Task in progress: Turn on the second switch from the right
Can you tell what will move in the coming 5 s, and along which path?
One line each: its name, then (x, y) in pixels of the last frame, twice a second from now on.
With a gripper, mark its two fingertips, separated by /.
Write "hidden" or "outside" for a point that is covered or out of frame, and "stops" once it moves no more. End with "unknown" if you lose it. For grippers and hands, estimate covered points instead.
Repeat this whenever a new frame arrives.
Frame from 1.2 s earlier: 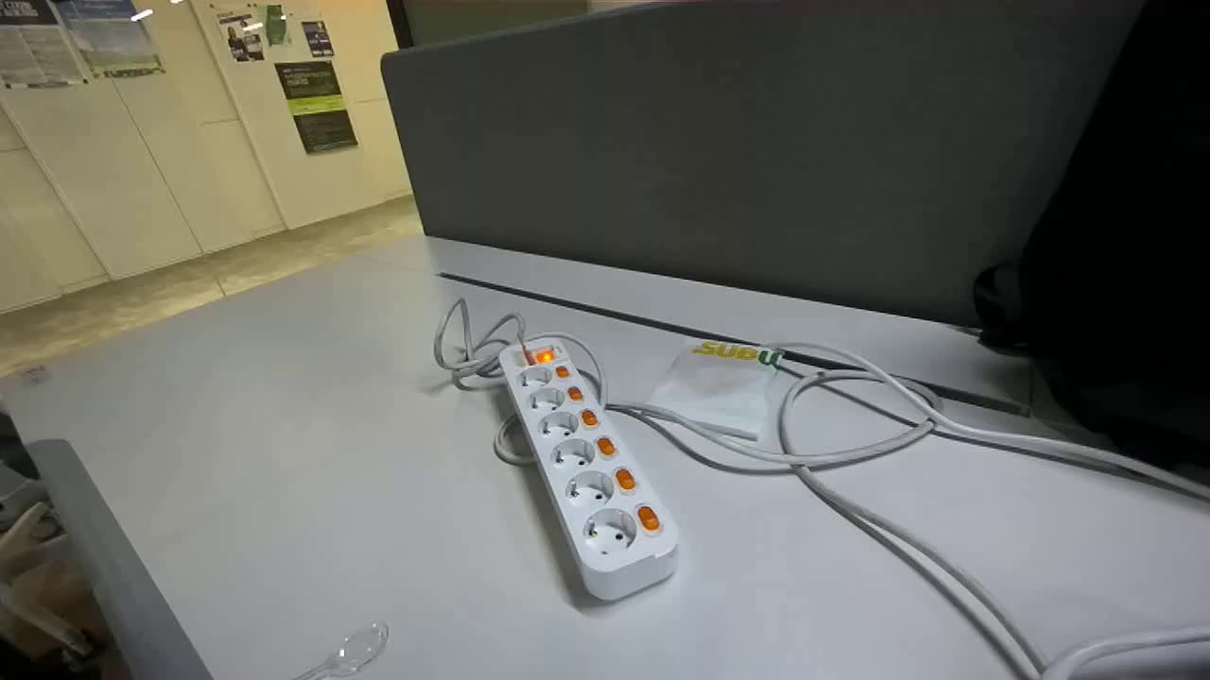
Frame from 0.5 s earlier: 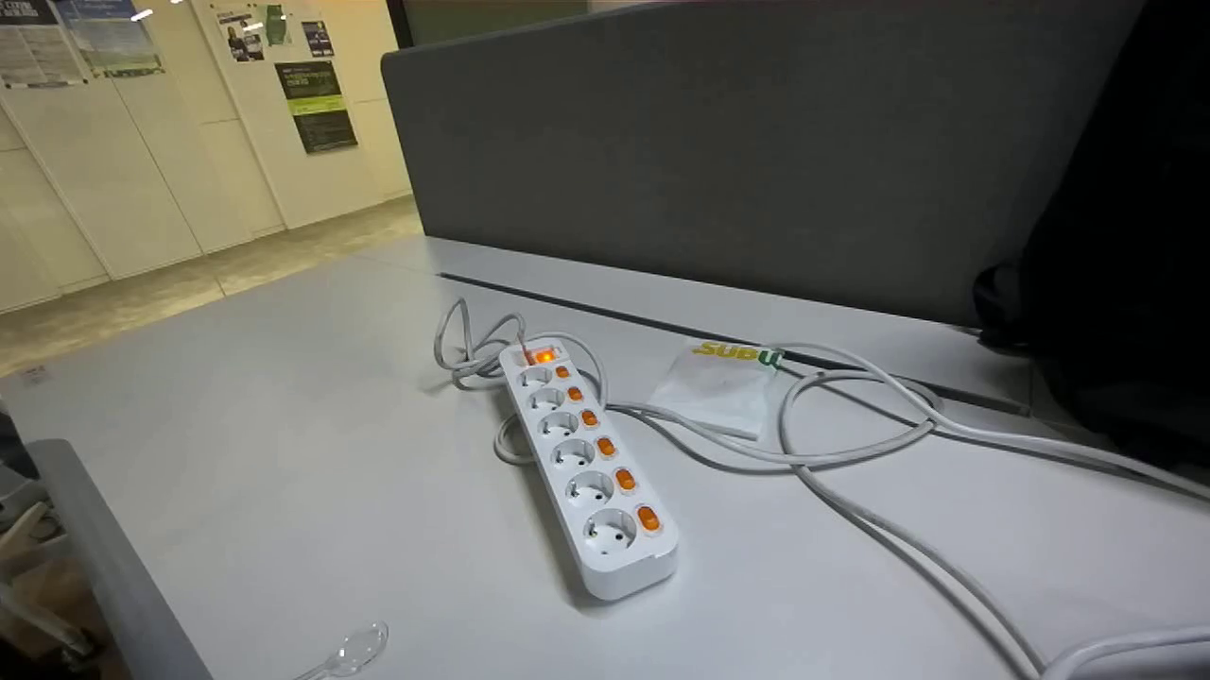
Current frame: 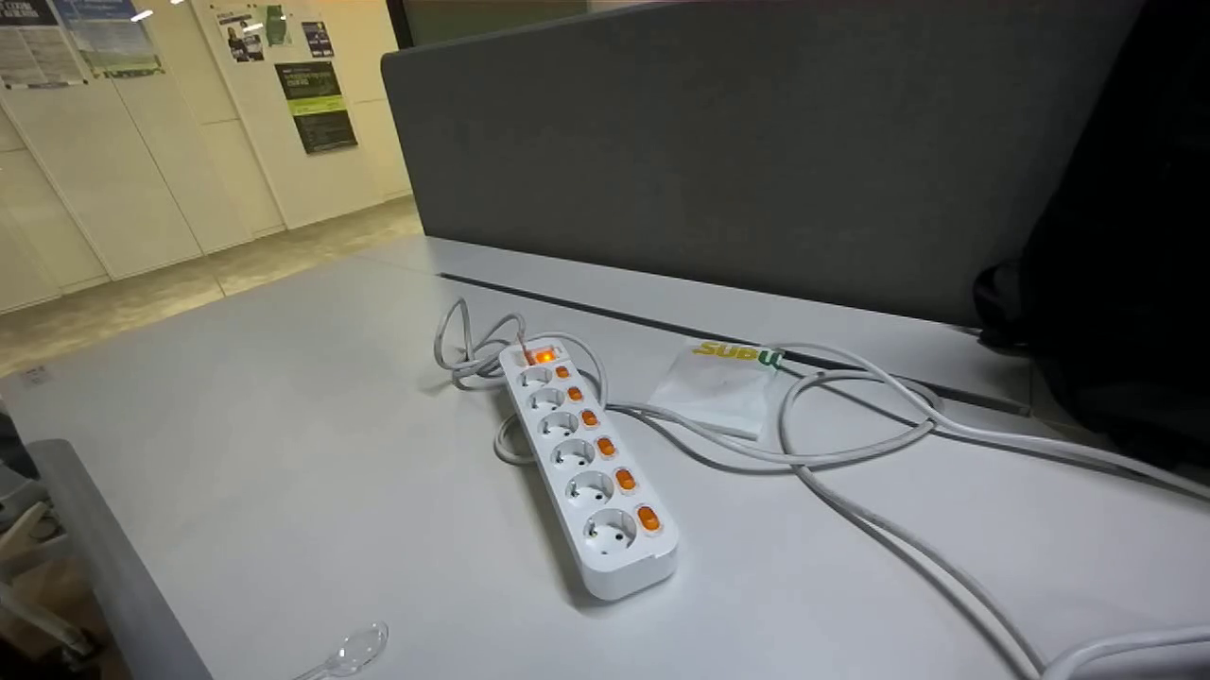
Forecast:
gripper: outside (358, 109)/(362, 110) (467, 220)/(467, 220) (470, 231)/(470, 231) (531, 285)/(531, 284) (608, 358)/(608, 357) (620, 402)/(620, 401) (613, 440)/(613, 440) (645, 458)/(645, 458) (639, 462)/(638, 461) (622, 476)/(622, 476)

